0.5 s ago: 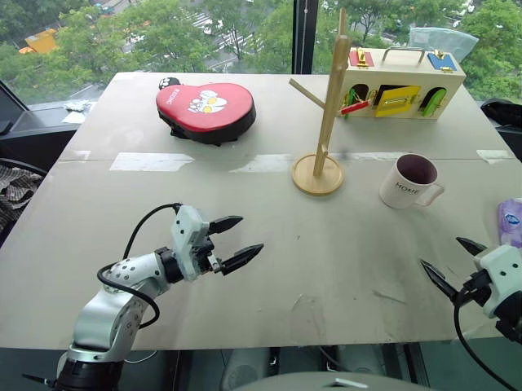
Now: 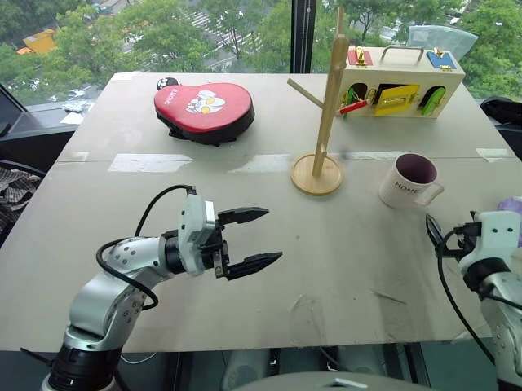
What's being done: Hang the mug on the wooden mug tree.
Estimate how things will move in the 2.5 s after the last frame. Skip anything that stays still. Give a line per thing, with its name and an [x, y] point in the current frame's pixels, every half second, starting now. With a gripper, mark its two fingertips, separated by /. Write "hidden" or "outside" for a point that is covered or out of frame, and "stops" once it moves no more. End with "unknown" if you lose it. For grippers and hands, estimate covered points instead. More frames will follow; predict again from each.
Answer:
pale pink HOME mug: [410, 181] [404, 178] [405, 181] [380, 158] [360, 129] [342, 129]
left gripper: [269, 211]/[282, 253] [273, 214]/[287, 260] [268, 216]/[285, 262] [239, 203]/[266, 241] [227, 196]/[258, 233] [228, 196]/[261, 231]
right gripper: [427, 214]/[471, 212] [417, 197]/[446, 193] [423, 188]/[431, 183] [399, 152]/[404, 144] [380, 112]/[383, 103] [360, 108]/[362, 100]

